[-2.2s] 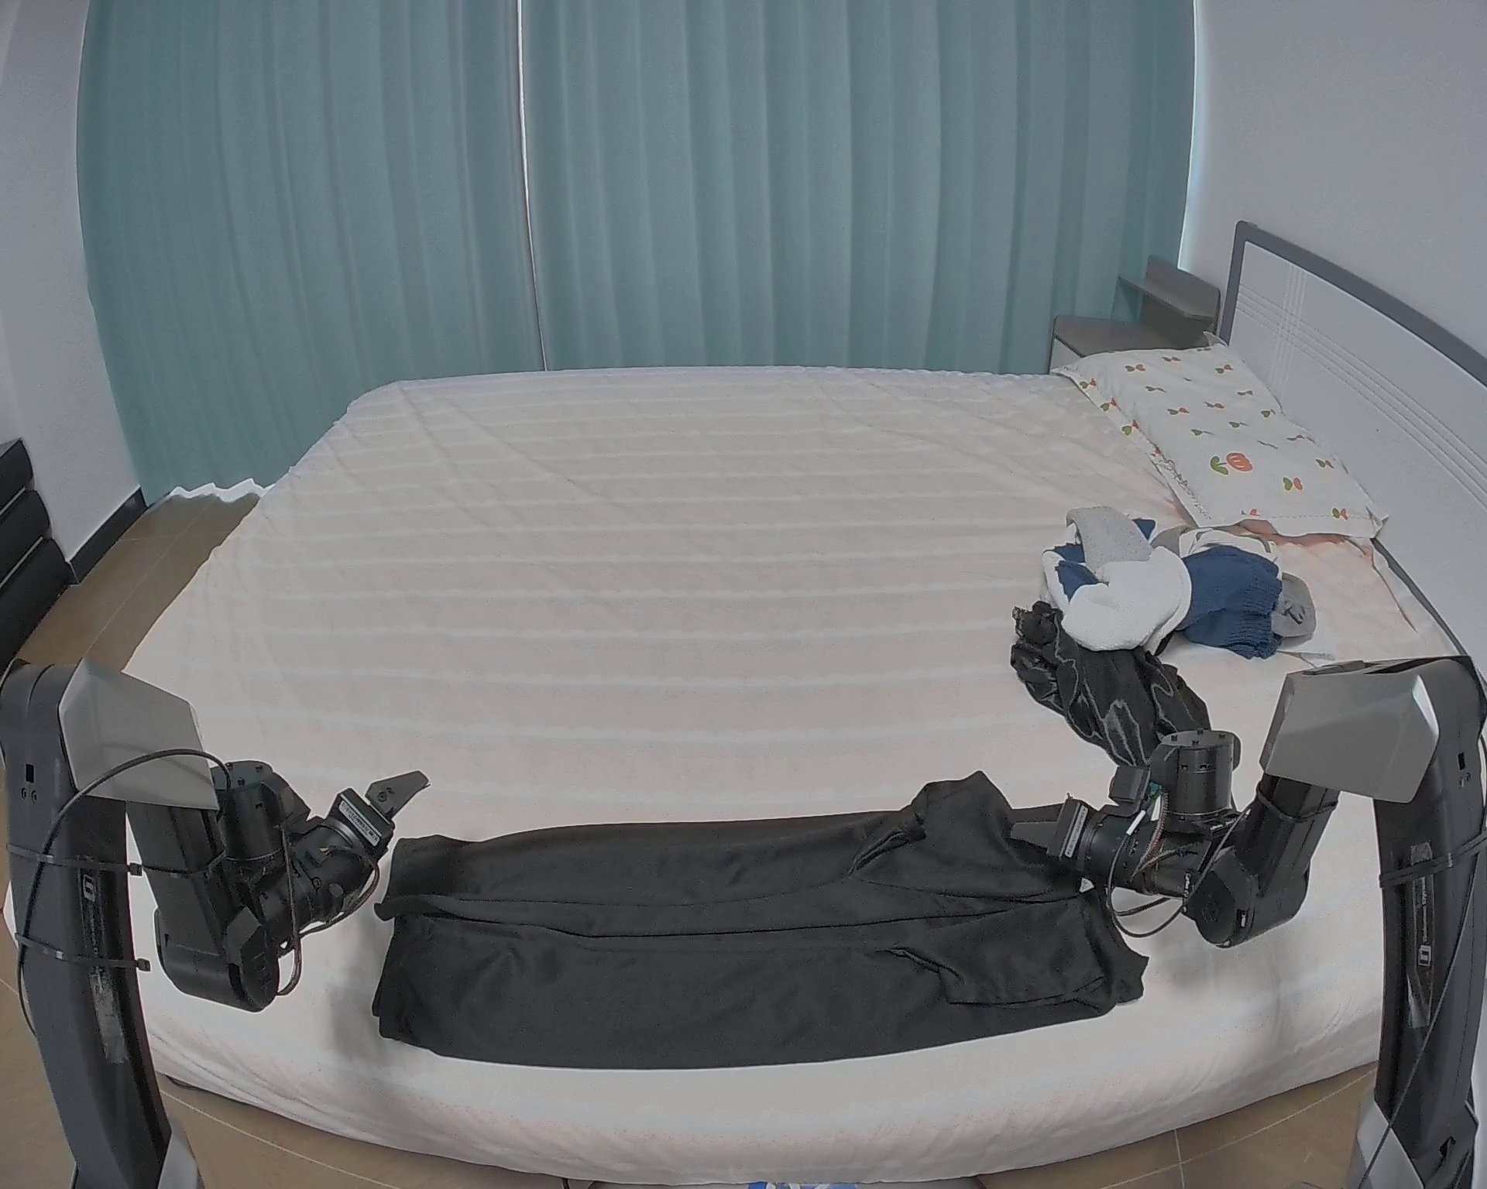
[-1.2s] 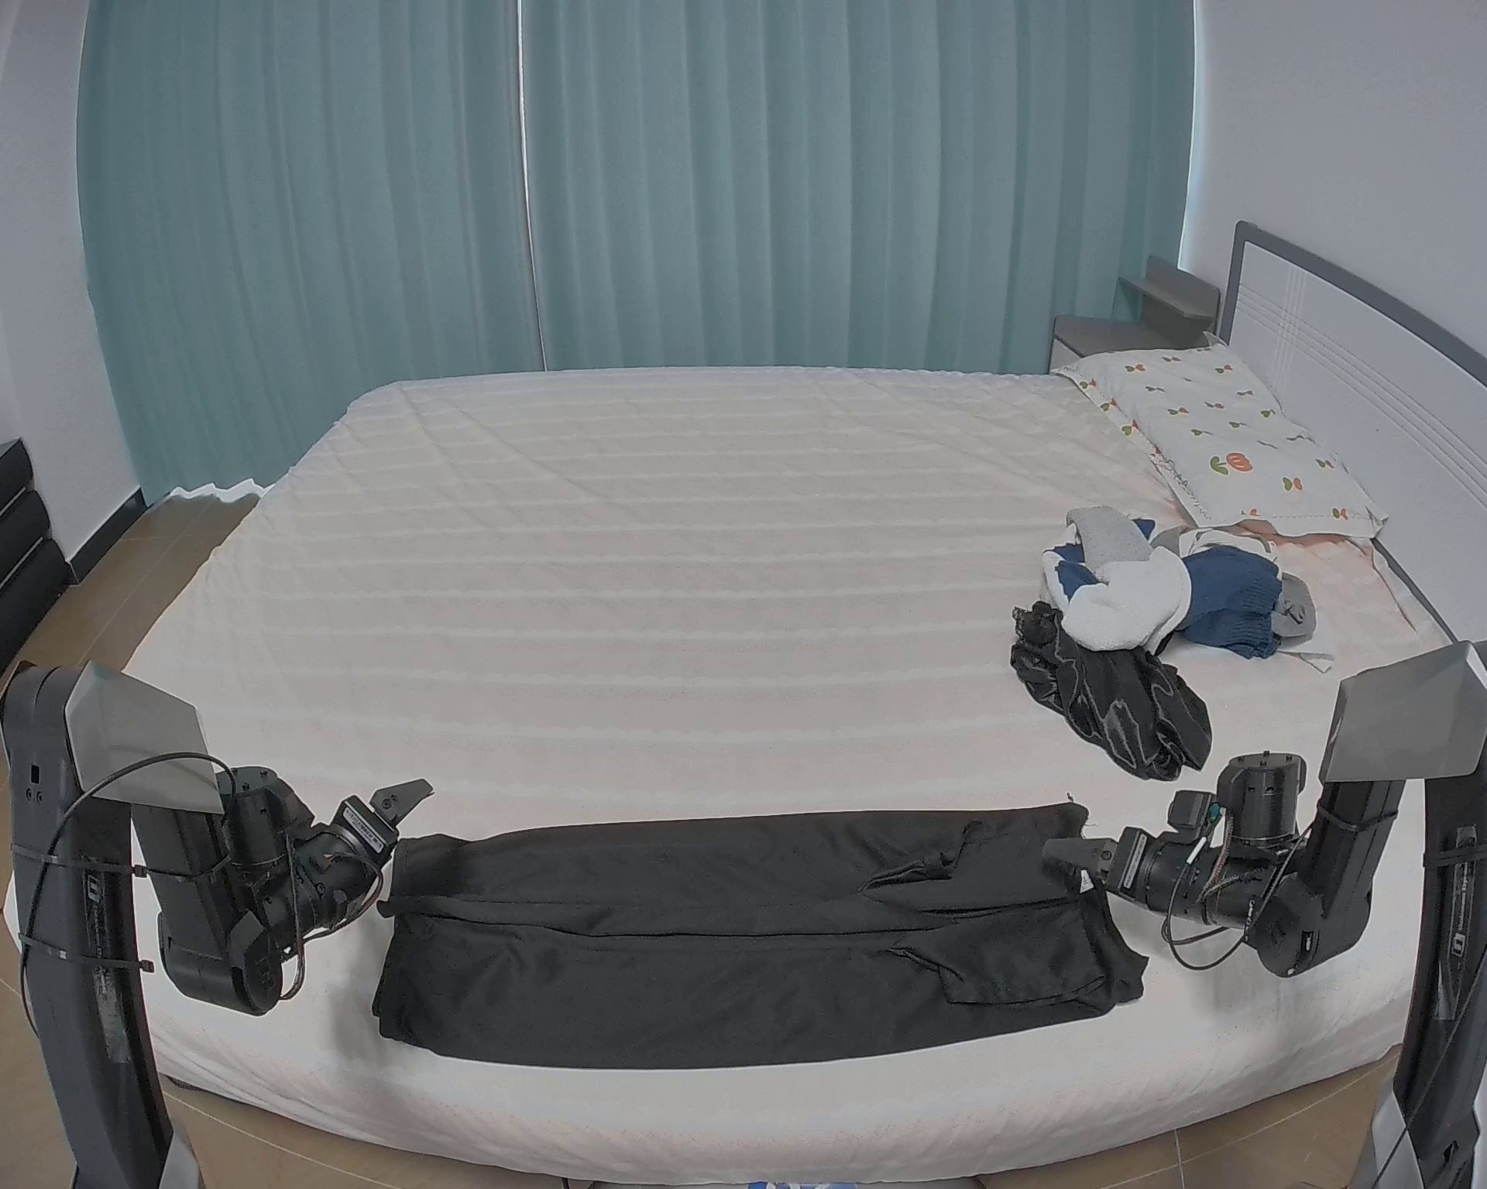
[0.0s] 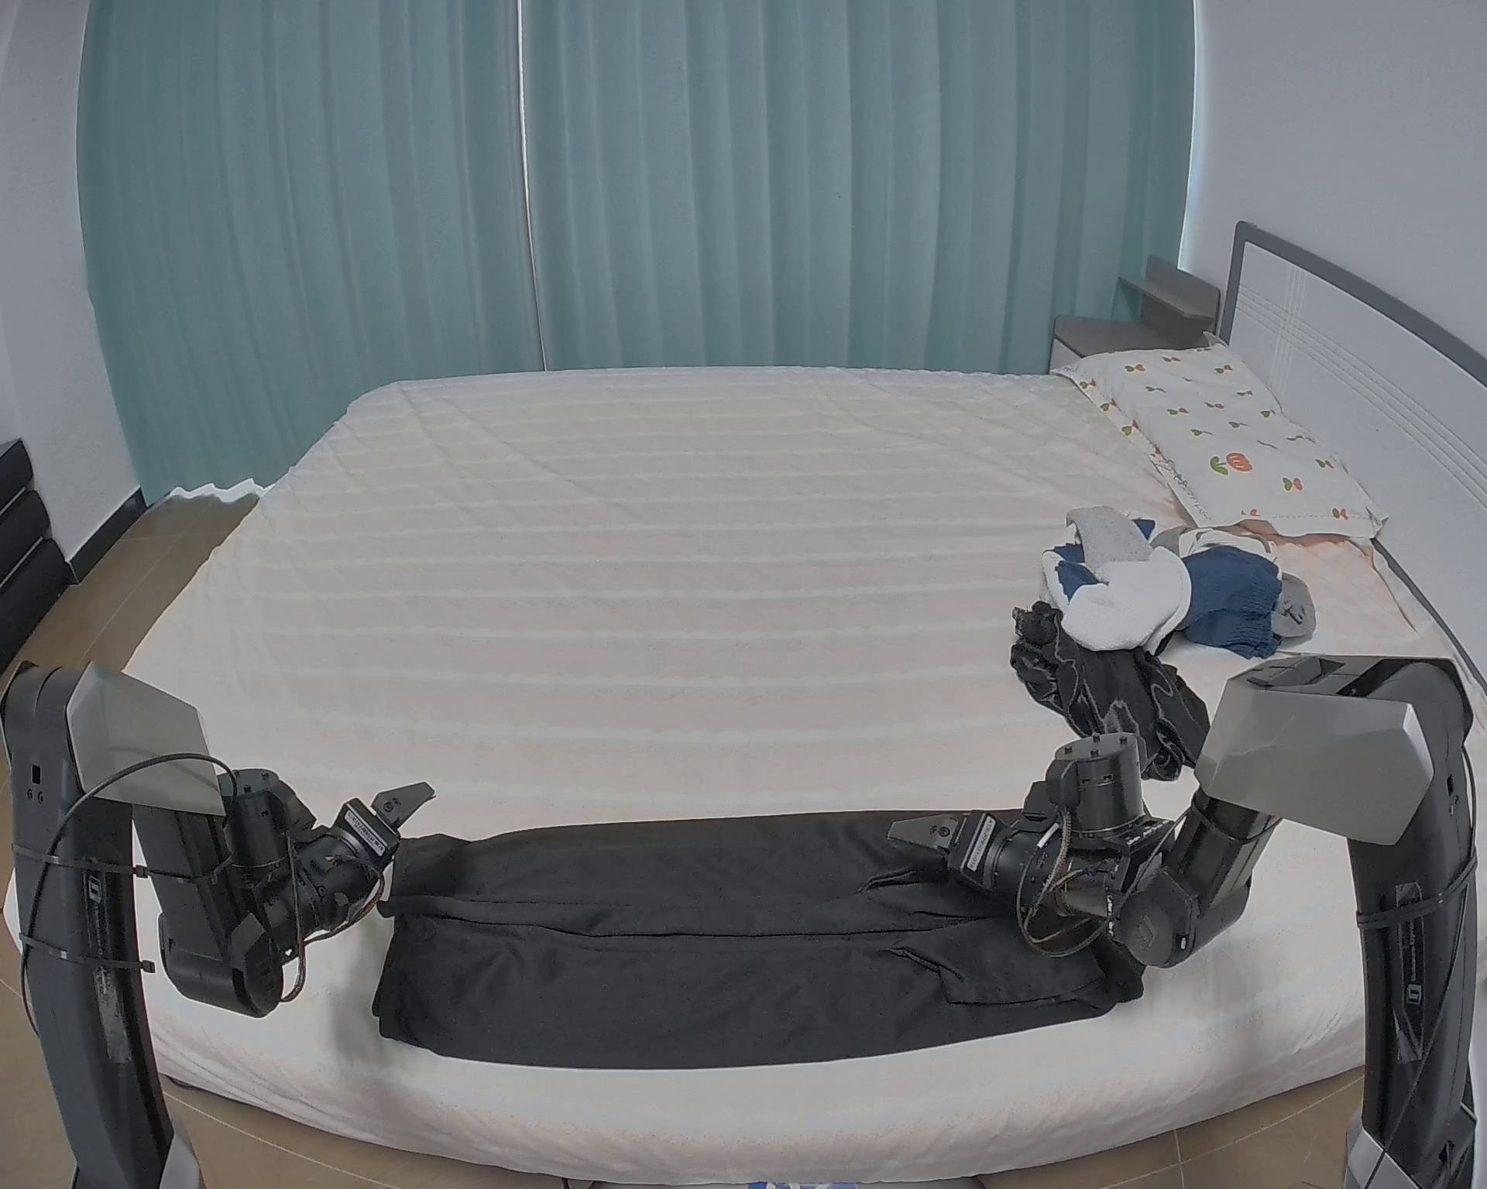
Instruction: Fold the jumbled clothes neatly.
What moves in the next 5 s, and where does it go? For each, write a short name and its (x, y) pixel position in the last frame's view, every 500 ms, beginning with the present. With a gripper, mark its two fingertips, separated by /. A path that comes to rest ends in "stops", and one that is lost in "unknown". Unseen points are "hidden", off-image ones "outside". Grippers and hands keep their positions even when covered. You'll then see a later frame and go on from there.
robot's left gripper: (388, 854)/(429, 789) (390, 855)/(431, 790) (390, 855)/(431, 790) (390, 855)/(431, 789) (390, 855)/(431, 789) (390, 854)/(431, 789) (378, 862)/(425, 801) (363, 915)/(427, 858) (370, 909)/(440, 852) (397, 878)/(400, 875) (391, 857)/(395, 854)
robot's right gripper: (897, 823)/(962, 867) (853, 766)/(913, 817) (858, 745)/(915, 799) (941, 770)/(1010, 805) (985, 813)/(1034, 833) (1043, 850)/(1047, 851) (1025, 832)/(1094, 868) (1047, 819)/(1110, 877) (1044, 838)/(1107, 898) (1045, 860)/(1112, 917) (1007, 850)/(1075, 912)

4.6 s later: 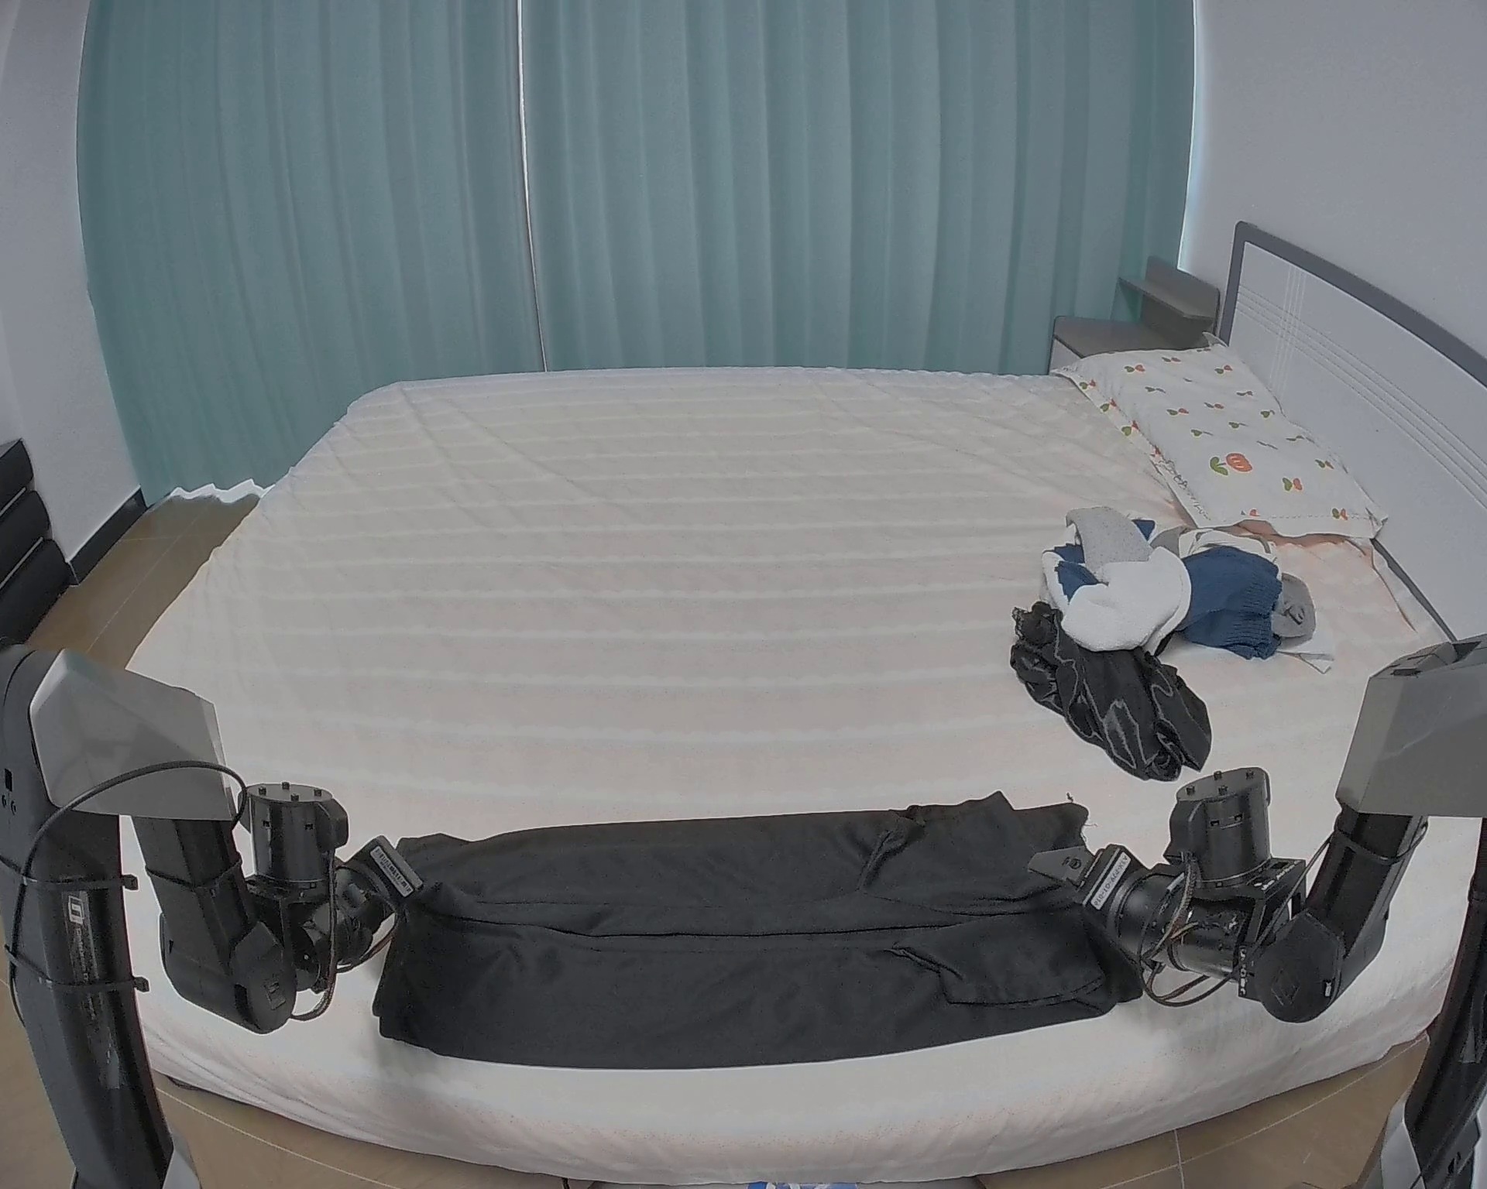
robot's left gripper: (394, 872)/(398, 869) (391, 855)/(395, 851) (387, 846)/(391, 843) (385, 771)/(389, 768) (374, 770)/(377, 766) (392, 877)/(396, 874) (394, 895)/(398, 893) (383, 888)/(387, 886) (371, 906)/(403, 888) (325, 890)/(392, 837) (384, 870)/(443, 815)
robot's right gripper: (1037, 857)/(1104, 916) (1007, 846)/(1075, 908) (1051, 864)/(1054, 867) (1057, 738)/(1060, 742) (1072, 739)/(1074, 743) (1069, 834)/(1073, 837) (1070, 863)/(1074, 866) (1081, 868)/(1085, 871) (1064, 886)/(1092, 908) (1073, 821)/(1135, 879) (1087, 807)/(1141, 870)

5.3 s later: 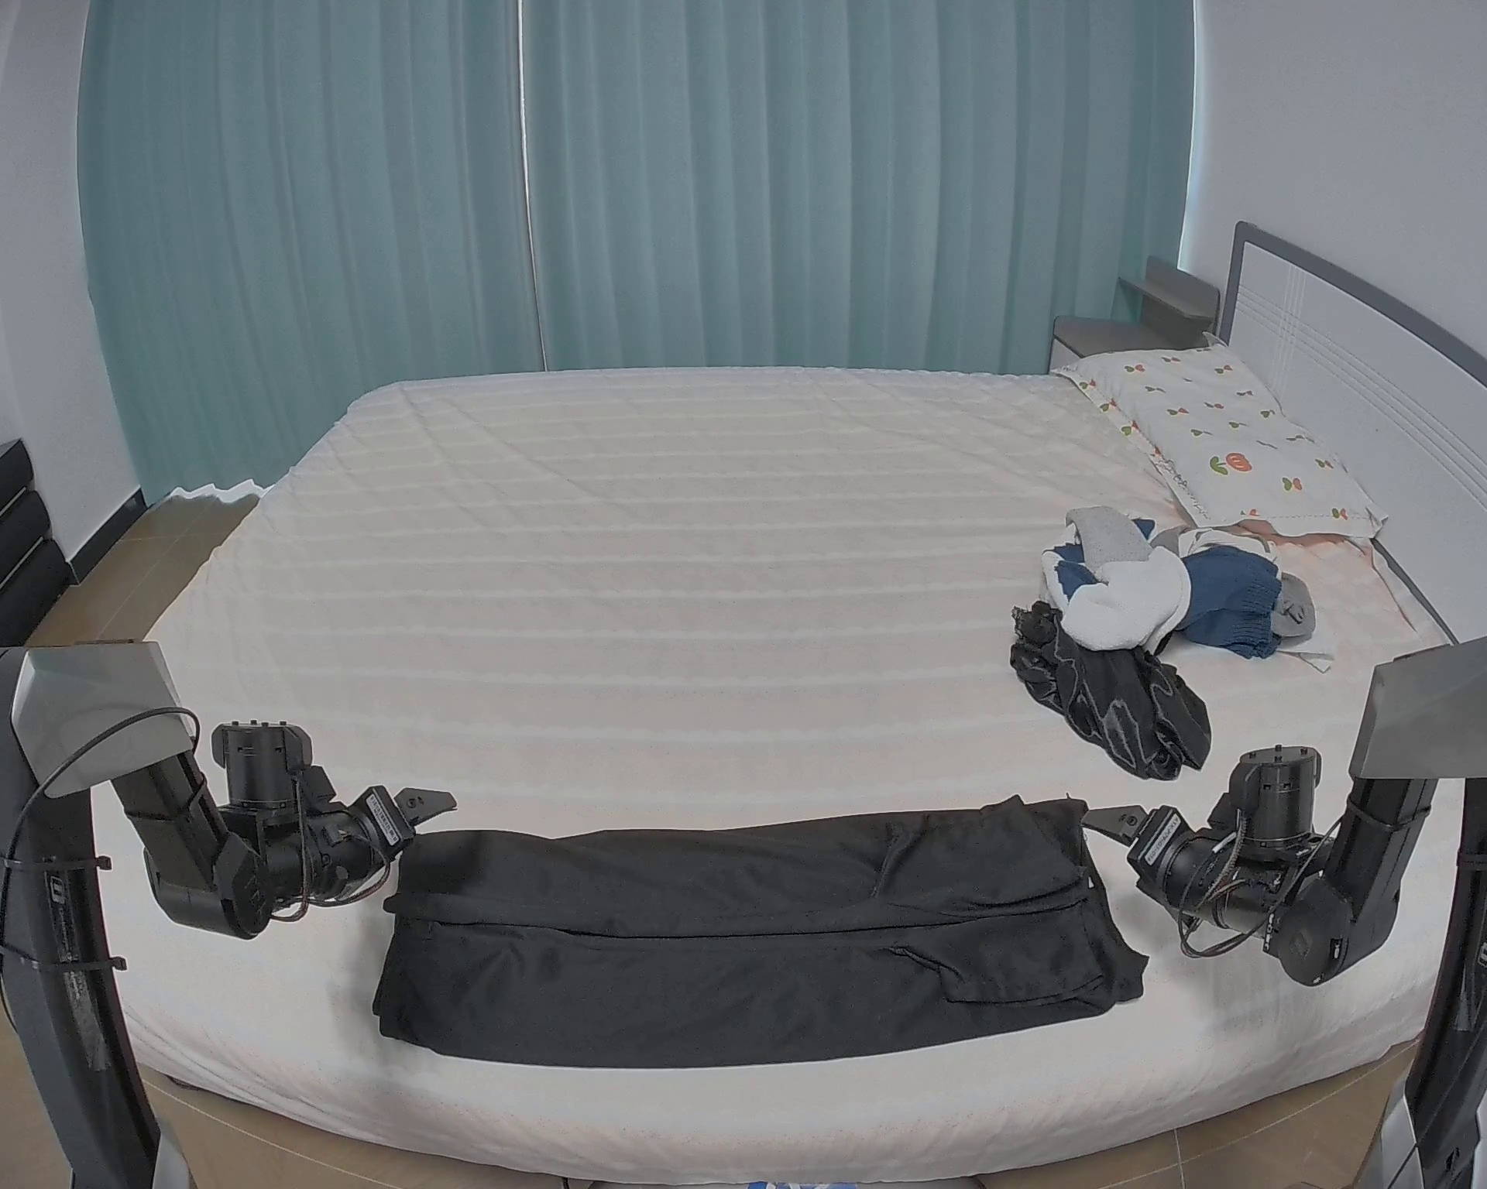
robot's left gripper: (393, 851)/(452, 800) (403, 848)/(446, 814) (411, 828)/(415, 825) (401, 816)/(404, 813) (392, 804)/(395, 800) (376, 835)/(418, 784) (348, 866)/(406, 810) (360, 962)/(435, 933) (402, 987)/(416, 983) (381, 993)/(386, 992) (339, 987)/(416, 958)
robot's right gripper: (1091, 814)/(1142, 876) (1070, 794)/(1121, 855) (1057, 794)/(1089, 831) (1081, 774)/(1084, 778) (1088, 768)/(1090, 771) (1068, 758)/(1104, 809) (1076, 749)/(1112, 815) (1078, 758)/(1113, 824) stops

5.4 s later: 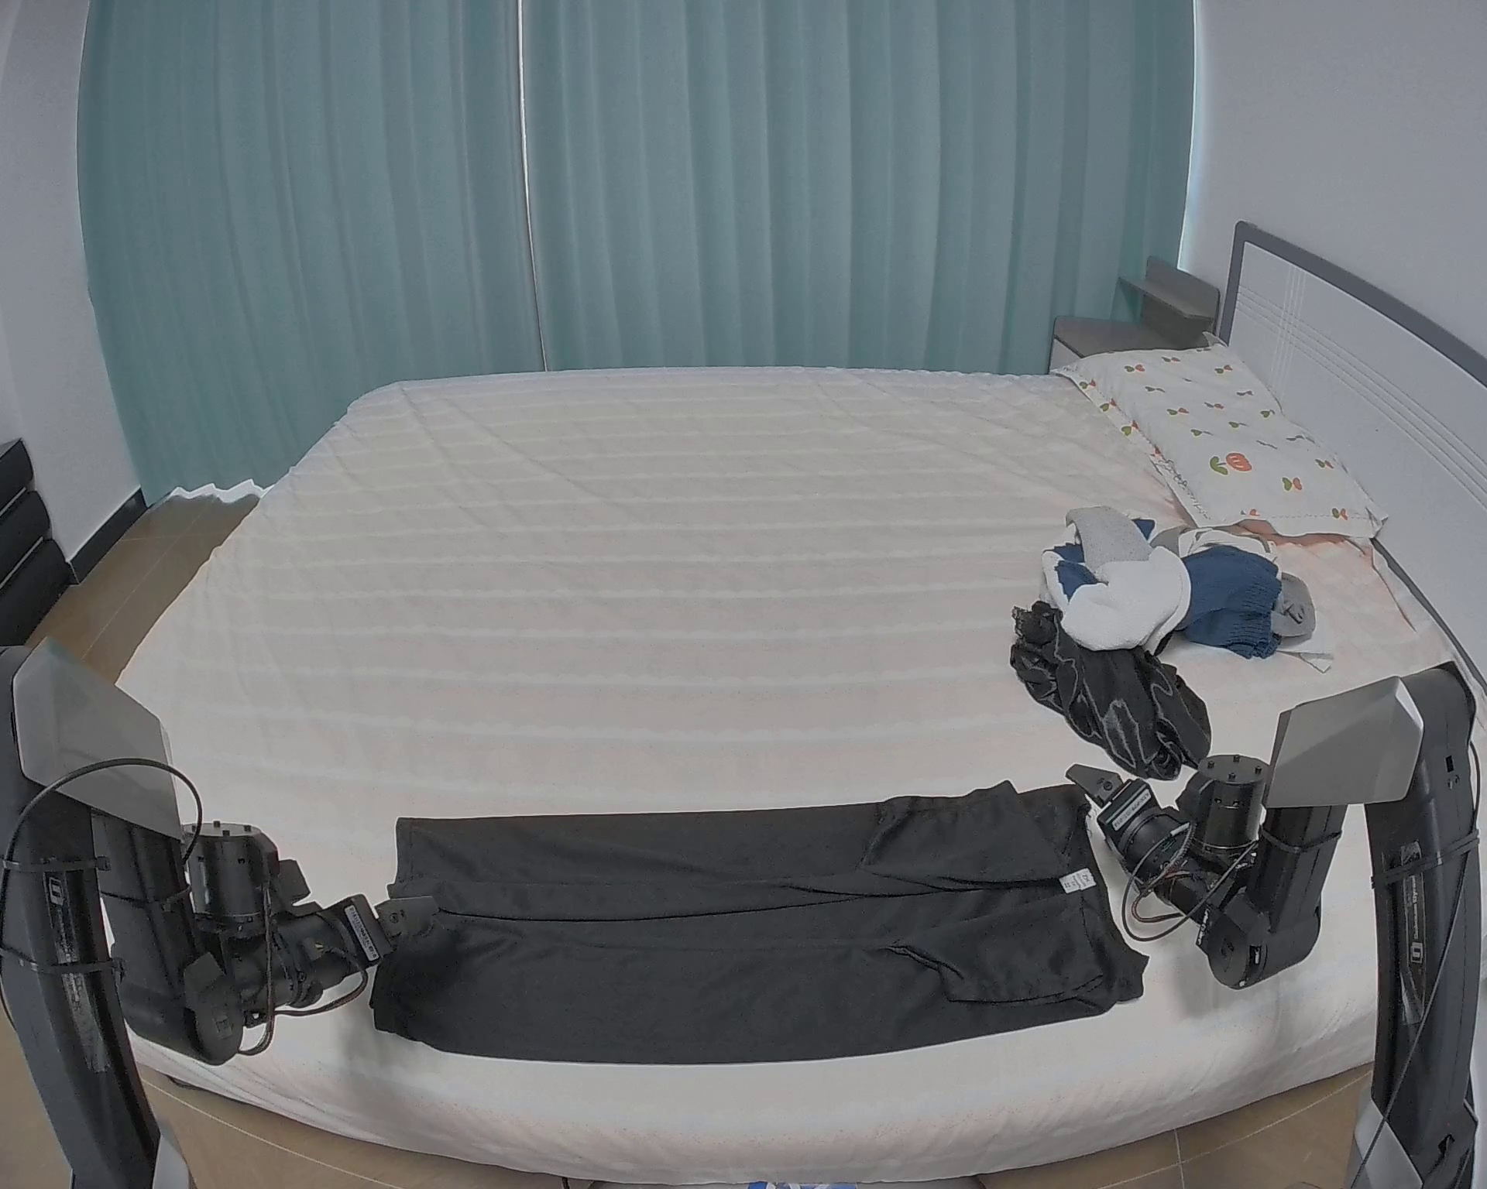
black T-shirt: (757, 927) (757, 927) (757, 927) (757, 927) (755, 927) (742, 925) (724, 912) (715, 898) (705, 895) (677, 896) (636, 898)
robot's left gripper: (359, 936)/(431, 903) (383, 897)/(460, 872) (396, 911)/(476, 892) (439, 907)/(454, 904) (424, 892)/(430, 890) (396, 881)/(401, 880) (371, 871)/(376, 869) (368, 854)/(373, 851) (408, 841)/(413, 838) (456, 846)/(462, 844) (539, 829)/(547, 827)

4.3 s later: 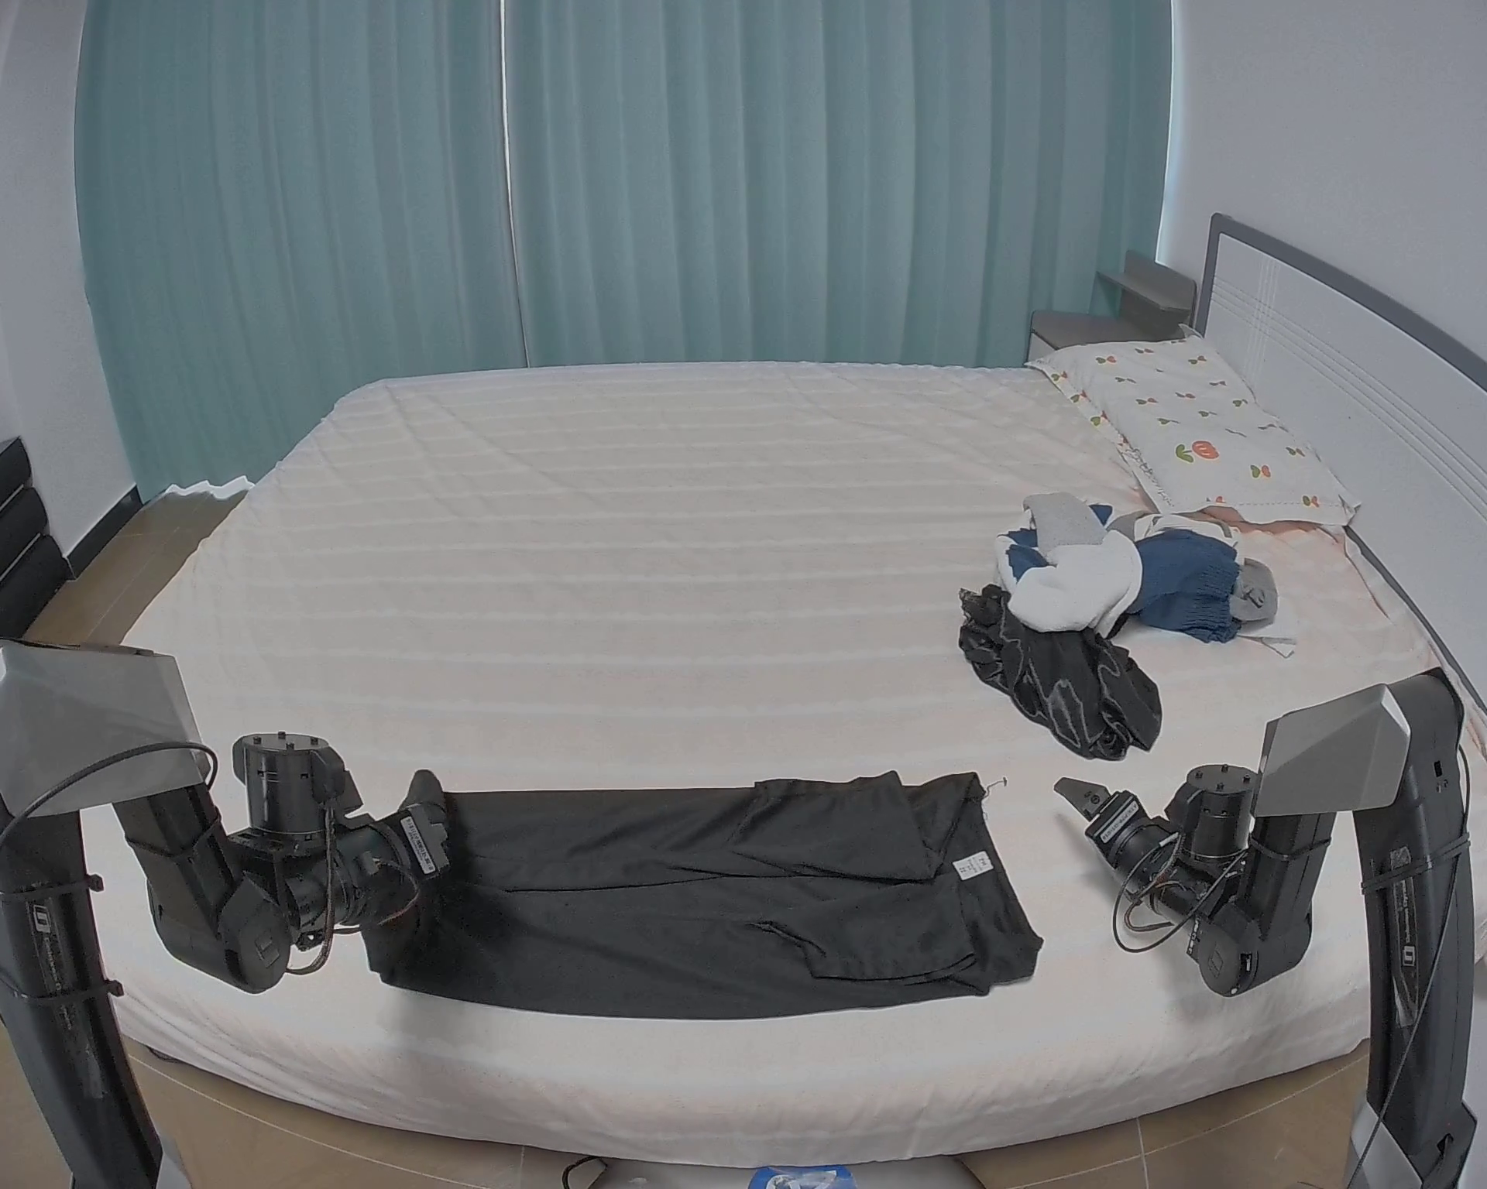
black T-shirt: (697, 896) (646, 896) (620, 900) (594, 903) (574, 906) (574, 906) (576, 893) (581, 871) (637, 873) (743, 874) (830, 877)
robot's left gripper: (433, 833)/(439, 830) (507, 836)/(515, 834) (601, 814)/(609, 813) (658, 826)/(675, 822) (633, 823)/(727, 765) (575, 815)/(648, 736) (499, 867)/(562, 790) (455, 863)/(507, 779) (417, 847)/(459, 761) (406, 841)/(445, 753) (407, 846)/(446, 760)
robot's right gripper: (1069, 778)/(1108, 840) (1069, 779)/(1108, 840) (1064, 784)/(1106, 843) (1064, 786)/(1106, 845) (1064, 786)/(1106, 845) (1064, 787)/(1106, 846) (1063, 789)/(1106, 847) (1063, 791)/(1106, 848) (1057, 763)/(1101, 821) (957, 757)/(1013, 810) (881, 790)/(949, 839)

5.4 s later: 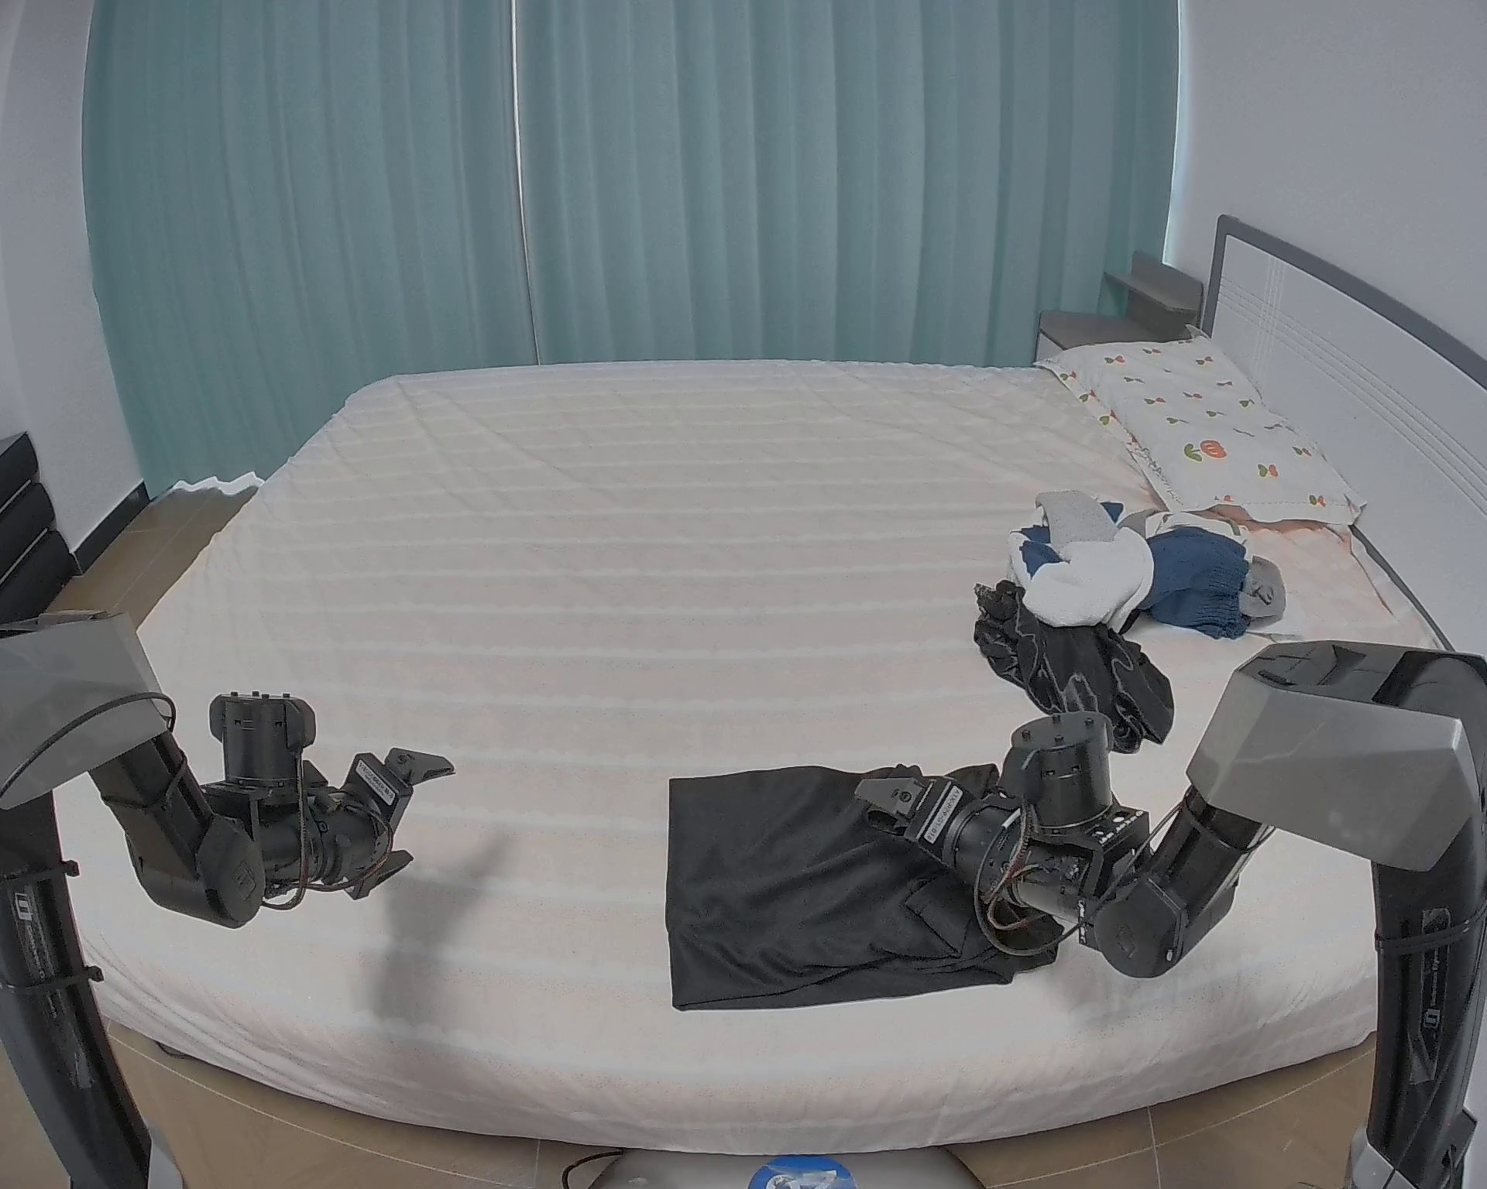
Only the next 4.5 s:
robot's right gripper: (869, 780)/(940, 835) (894, 755)/(956, 813) (975, 772)/(979, 776) (993, 769)/(1016, 800) (992, 734)/(1051, 805) (954, 816)/(1047, 843) (1001, 895)/(1096, 903) (1077, 912)/(1166, 925) (1017, 873)/(1094, 909) (1053, 921)/(1058, 924)

